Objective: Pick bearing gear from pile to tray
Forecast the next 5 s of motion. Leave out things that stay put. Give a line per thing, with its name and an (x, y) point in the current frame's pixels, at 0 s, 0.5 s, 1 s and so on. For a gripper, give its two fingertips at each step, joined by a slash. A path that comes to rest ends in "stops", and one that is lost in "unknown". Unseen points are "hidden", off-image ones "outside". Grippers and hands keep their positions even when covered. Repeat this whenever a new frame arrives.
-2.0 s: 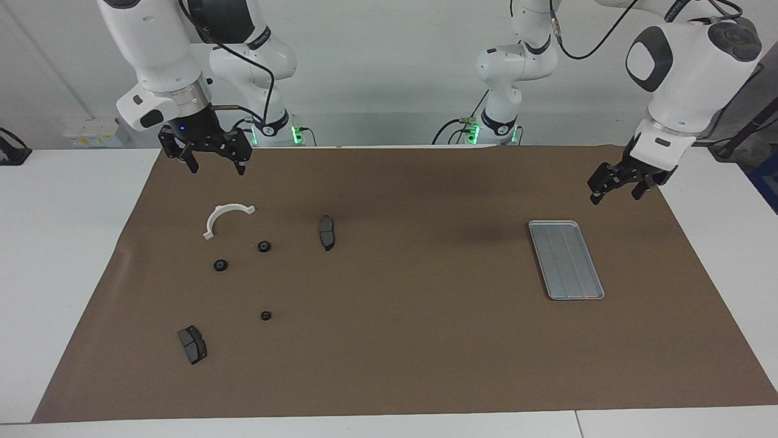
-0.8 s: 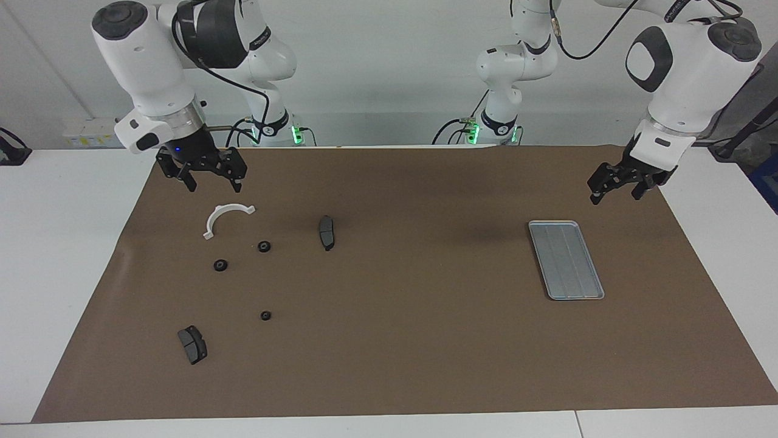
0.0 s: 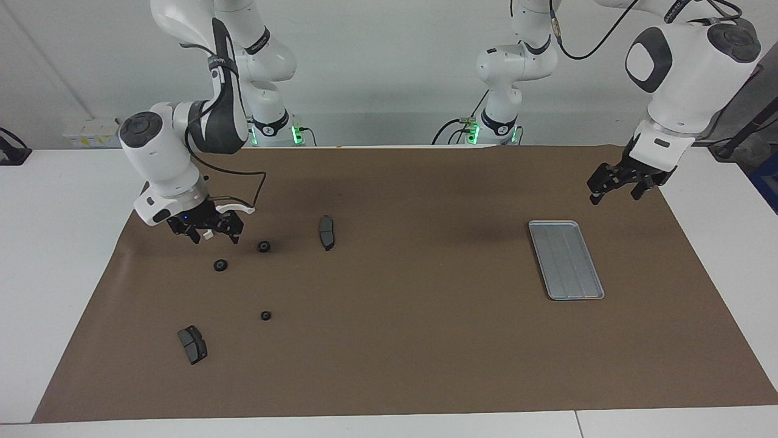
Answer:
black bearing gear: (220, 264) (220, 264) (220, 264) (220, 265) (244, 265) (311, 259) (371, 258) (411, 253) (422, 248) stops
robot's left gripper: (598, 201)/(636, 196) (597, 201)/(635, 196) (597, 201)/(634, 196) (596, 201)/(634, 197) (596, 201)/(634, 197) (595, 202)/(632, 197) (597, 204)/(623, 201) (606, 204)/(608, 204) (593, 204)/(624, 200) (584, 204)/(620, 199) (514, 231)/(548, 223)
robot's right gripper: (199, 241)/(235, 242) (203, 261)/(237, 261) (206, 263)/(236, 264) (216, 264)/(228, 265) (240, 265)/(253, 265) (309, 258)/(321, 260) (362, 259)/(375, 261) (409, 254)/(421, 256) (417, 249)/(429, 250) (408, 247)/(434, 250) (372, 239)/(405, 245)

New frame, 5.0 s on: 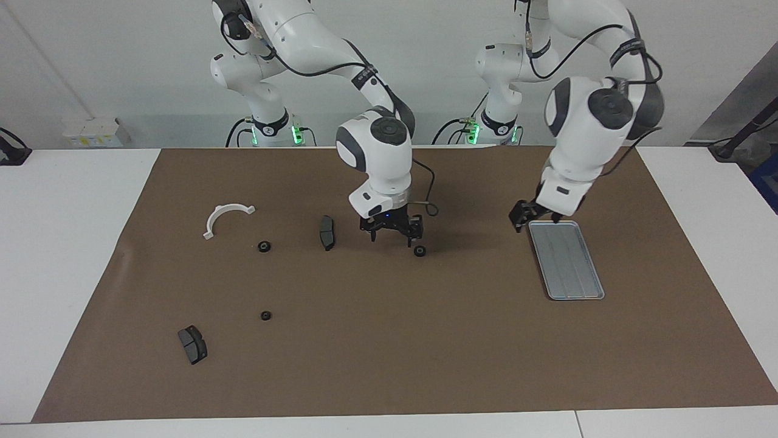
black bearing gear: (419, 251) (419, 251) (419, 251) (419, 251) (419, 251) (419, 251) (483, 269) (564, 261) stops
black bearing gear: (264, 246) (264, 246) (264, 246) (264, 246) (264, 246) (265, 246) (278, 249) (335, 247) (391, 250) (413, 251) (413, 255)
robot's left gripper: (518, 230)/(552, 222) (425, 262)/(456, 254) (404, 258)/(432, 255) (401, 256)/(426, 253) (406, 255)/(424, 253) (412, 255)/(424, 254) (479, 272)/(491, 269) (564, 261)/(576, 260) (556, 258)/(579, 257) (546, 261)/(571, 260) (486, 264)/(508, 260)
robot's right gripper: (374, 240)/(407, 245) (309, 229)/(342, 231) (259, 237)/(292, 236) (244, 245)/(277, 243) (252, 248)/(272, 247) (261, 248)/(273, 247) (272, 252)/(285, 252) (330, 248)/(343, 249) (388, 251)/(400, 253) (407, 252)/(419, 254) (399, 251)/(426, 254)

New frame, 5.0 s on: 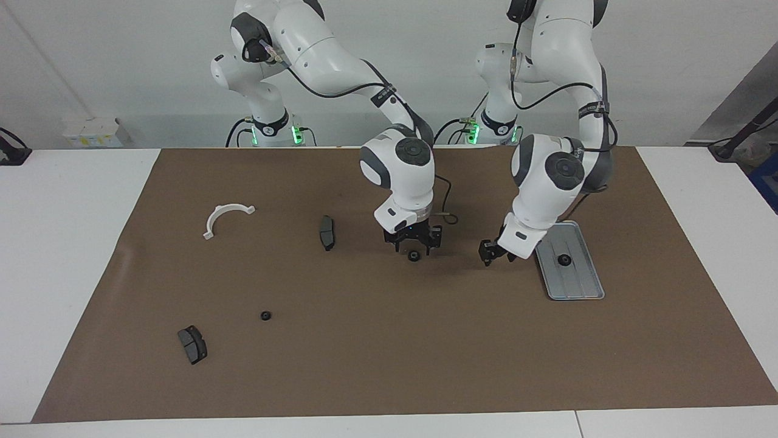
black bearing gear: (413, 255) (413, 255) (413, 255) (413, 255) (413, 255) (413, 255) (421, 259) (476, 264) (563, 251) (567, 241) (565, 249)
small black bearing gear: (265, 315) (265, 315) (265, 315) (265, 315) (265, 315) (266, 316) (279, 308) (333, 280) (390, 256) (406, 252) (410, 250)
robot's left gripper: (487, 264)/(509, 260) (440, 264)/(463, 259) (409, 258)/(431, 255) (403, 257)/(424, 254) (401, 256)/(422, 253) (403, 254)/(419, 252) (407, 254)/(417, 253) (463, 272)/(473, 269) (572, 242)/(583, 241) (564, 236)/(573, 236) (562, 236)/(577, 235)
robot's right gripper: (399, 251)/(426, 254) (352, 262)/(386, 265) (281, 287)/(317, 286) (256, 308)/(291, 308) (256, 318)/(281, 318) (263, 319)/(272, 319) (266, 313)/(275, 313) (326, 285)/(335, 286) (395, 254)/(403, 255) (406, 253)/(414, 253) (403, 252)/(417, 253)

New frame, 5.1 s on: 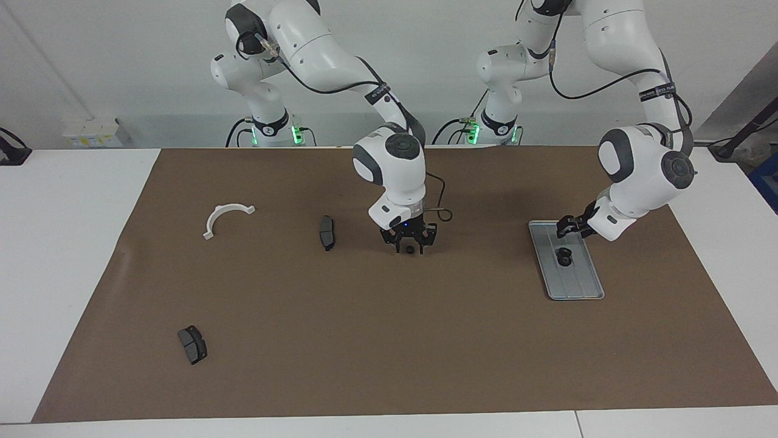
small black bearing gear: (410, 249) (410, 249) (410, 249) (410, 249) (410, 249) (410, 249) (410, 249) (410, 249) (417, 249) (508, 269) (562, 271)
robot's left gripper: (561, 236)/(582, 236) (522, 243)/(546, 239) (440, 246)/(463, 240) (408, 251)/(431, 246) (401, 245)/(423, 245) (398, 250)/(419, 251) (400, 251)/(417, 252) (405, 249)/(413, 250) (412, 250)/(421, 250) (504, 272)/(512, 271) (563, 271)/(571, 270)
robot's right gripper: (399, 252)/(420, 253) (338, 247)/(374, 252) (256, 222)/(295, 229) (201, 187)/(243, 193) (189, 176)/(231, 181) stops

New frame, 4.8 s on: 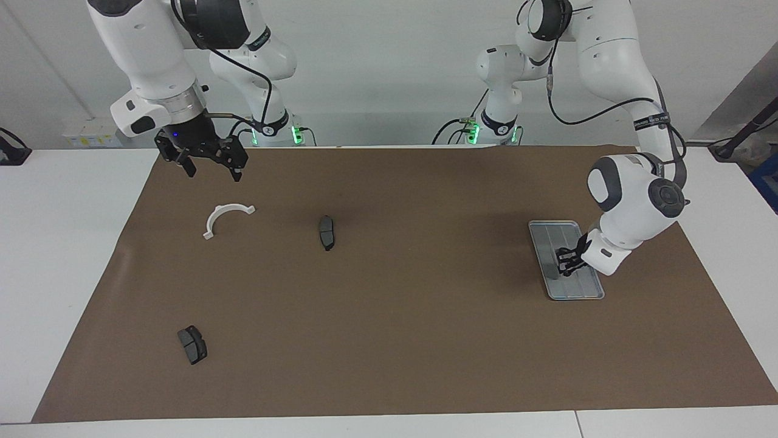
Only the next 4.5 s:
robot's left gripper: (561, 272)/(569, 271) (555, 271)/(572, 269) (555, 262)/(564, 261) (560, 251)/(560, 251) (573, 246)/(574, 246) (599, 244)/(607, 243) (597, 212)/(635, 212) (604, 182)/(644, 182) (595, 177)/(636, 179) unknown

